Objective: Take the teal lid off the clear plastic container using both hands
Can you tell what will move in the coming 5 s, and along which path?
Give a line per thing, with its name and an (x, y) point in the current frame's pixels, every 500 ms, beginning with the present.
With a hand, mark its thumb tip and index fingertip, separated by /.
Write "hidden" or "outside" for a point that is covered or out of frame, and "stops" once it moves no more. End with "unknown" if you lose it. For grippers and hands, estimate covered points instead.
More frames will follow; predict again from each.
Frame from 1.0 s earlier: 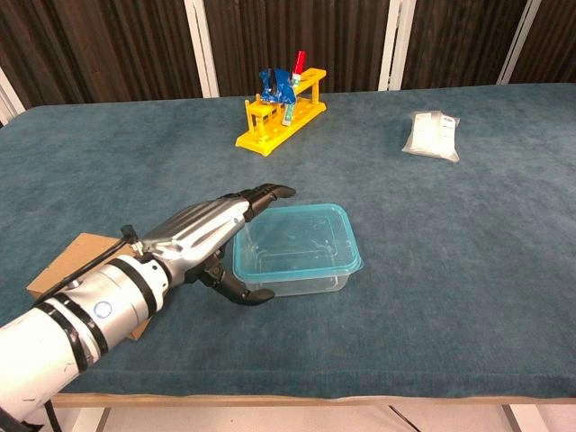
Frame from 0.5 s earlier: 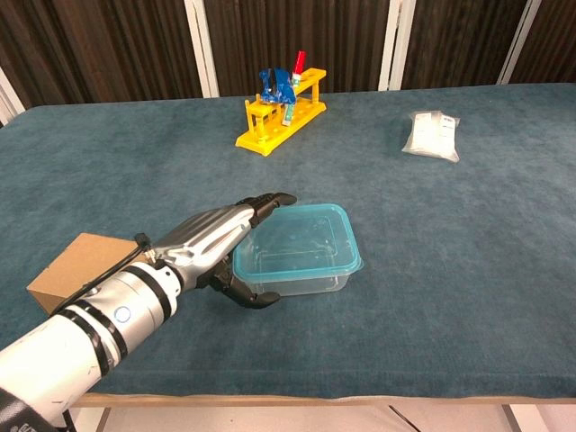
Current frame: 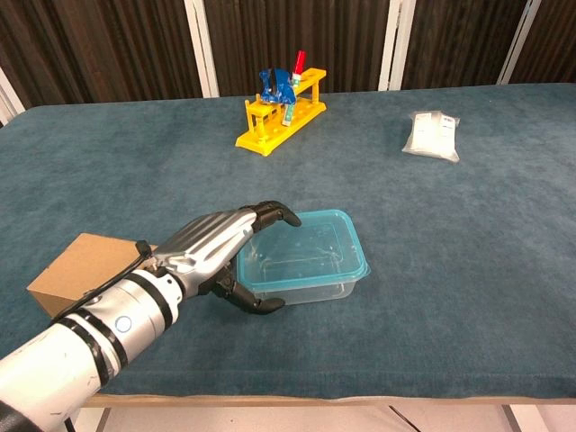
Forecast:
teal plastic lid: (301, 249) (302, 252) (299, 254) (297, 253) (292, 251) (285, 251) (280, 252) (275, 250) (272, 250) (264, 244) (262, 245)
clear plastic container: (300, 259) (300, 262) (297, 264) (295, 263) (291, 262) (284, 262) (280, 263) (275, 263) (272, 263) stops
left hand: (284, 302)/(300, 224) (284, 306)/(301, 227) (280, 308)/(298, 229) (278, 307)/(295, 229) (272, 307)/(290, 229) (264, 308)/(282, 230) (258, 310)/(278, 231) (253, 310)/(273, 231) (251, 310)/(271, 231) (247, 309)/(269, 231) (244, 308)/(268, 230)
right hand: outside (414, 289)/(382, 234) (353, 287)/(336, 242) (353, 284)/(339, 241) (349, 274)/(338, 232) (339, 271)/(329, 227) (334, 269)/(323, 226) (325, 256)/(312, 212) (321, 258)/(305, 212) (302, 232)/(292, 197) (287, 240)/(279, 212)

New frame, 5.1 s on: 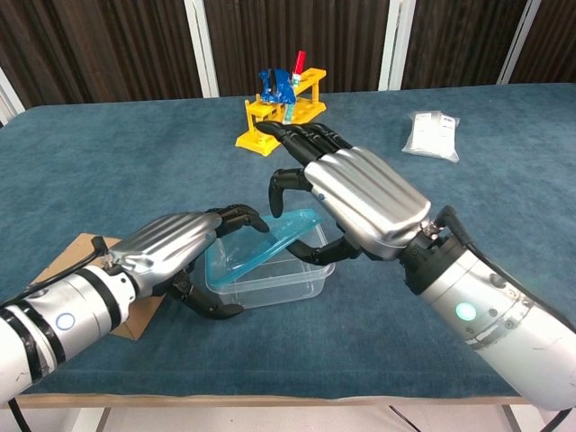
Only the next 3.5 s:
teal plastic lid: (262, 246) (267, 246) (292, 208) (346, 179) (420, 193) (439, 235) (433, 247) (433, 247)
clear plastic container: (269, 263) (268, 263) (286, 241) (255, 234) stops
left hand: (243, 308)/(268, 230) (242, 307)/(267, 229) (245, 268)/(265, 167) (219, 250)/(239, 159) (186, 235)/(208, 144) (158, 236)/(187, 142) (135, 233)/(168, 137) outside
right hand: (284, 243)/(276, 217) (293, 257)/(304, 246) (303, 237)/(337, 236) (360, 206)/(396, 203) (430, 214)/(453, 205) (459, 261)/(436, 211) (474, 289)/(409, 190) outside

